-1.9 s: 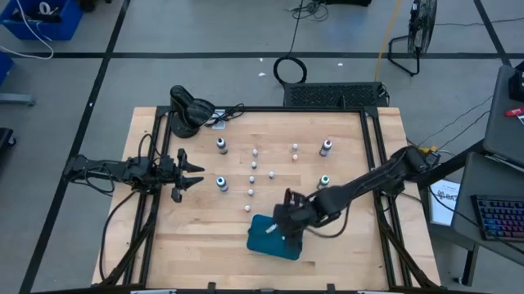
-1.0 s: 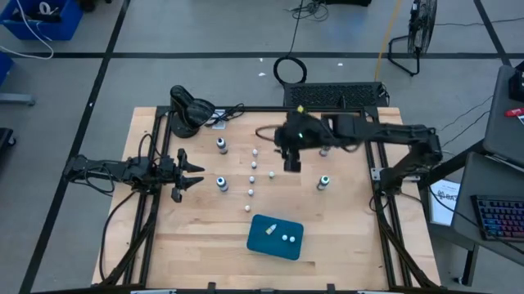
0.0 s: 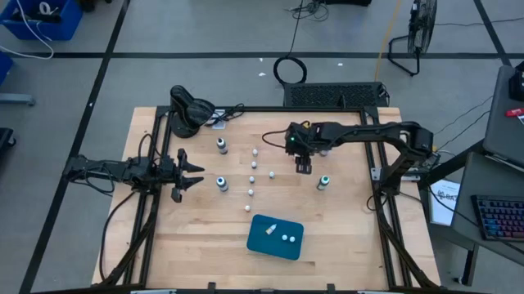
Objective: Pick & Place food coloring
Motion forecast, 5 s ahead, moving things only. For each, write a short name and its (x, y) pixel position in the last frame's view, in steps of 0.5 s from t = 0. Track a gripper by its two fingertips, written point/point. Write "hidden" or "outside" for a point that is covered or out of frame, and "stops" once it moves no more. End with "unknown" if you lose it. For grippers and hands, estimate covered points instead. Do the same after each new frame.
robot's right gripper: (294, 160)/(295, 150) (294, 164)/(294, 155) (292, 164)/(292, 155) (294, 164)/(294, 158) (287, 170)/(287, 167) (269, 214)/(268, 211) (269, 236)/(269, 233) (276, 242)/(276, 239) (280, 237)/(280, 235) (277, 244)/(276, 234) (274, 244)/(273, 233)

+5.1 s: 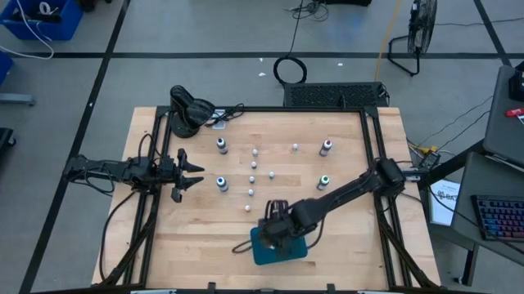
robot's right gripper: (272, 239)/(272, 228) (280, 179)/(284, 168) (285, 150)/(291, 142) (291, 152)/(297, 144) (289, 153)/(295, 145) (290, 152)/(296, 145) (290, 154)/(296, 147) (289, 151)/(291, 148) (271, 183)/(271, 181) (252, 234)/(252, 231) (257, 241)/(257, 238)

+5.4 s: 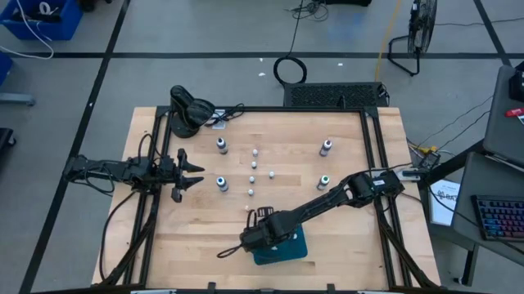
robot's right gripper: (263, 239)/(263, 236) (261, 244)/(260, 238) (261, 246)/(260, 240) (259, 250)/(258, 241) (257, 253)/(256, 243) (257, 247)/(256, 237) (269, 234)/(269, 223) (318, 211)/(315, 200) (320, 184)/(318, 174) (327, 173)/(325, 164) (327, 167)/(327, 158)

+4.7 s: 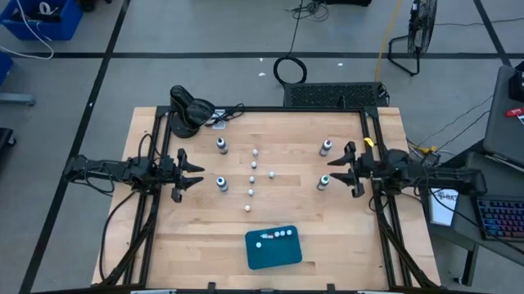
robot's left gripper: (205, 170)/(204, 178) (205, 170)/(204, 178) (204, 168)/(204, 176) (206, 165)/(206, 172) (239, 156)/(240, 168) (278, 165)/(274, 179) (277, 170)/(274, 183) (274, 170)/(273, 183) (272, 170)/(270, 183) (269, 173)/(268, 185) (271, 174)/(269, 184)

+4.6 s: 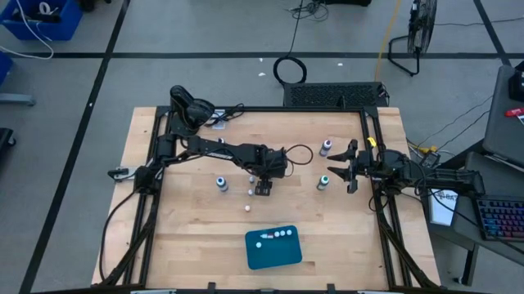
robot's left gripper: (270, 173)/(268, 185) (271, 174)/(269, 184) (270, 173)/(269, 182) (273, 171)/(272, 180) (274, 171)/(273, 180) (269, 176)/(268, 180) (261, 205)/(260, 209) (261, 244)/(260, 248) (255, 239)/(254, 243) (252, 233)/(251, 237) (252, 233)/(251, 236)

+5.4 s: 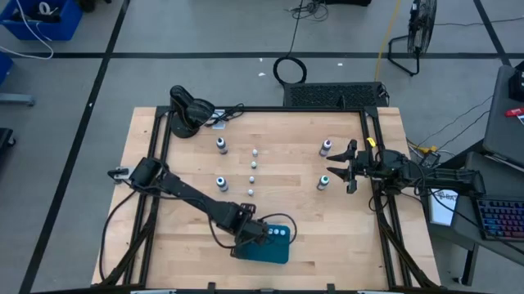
robot's left gripper: (251, 233)/(251, 237) (252, 231)/(250, 239) (254, 229)/(253, 237) (255, 204)/(253, 212) (250, 181)/(249, 189) (247, 191)/(246, 201) (247, 198)/(245, 211) (246, 202)/(245, 215) (248, 202)/(247, 214) (249, 201)/(247, 213) (248, 207)/(247, 210)

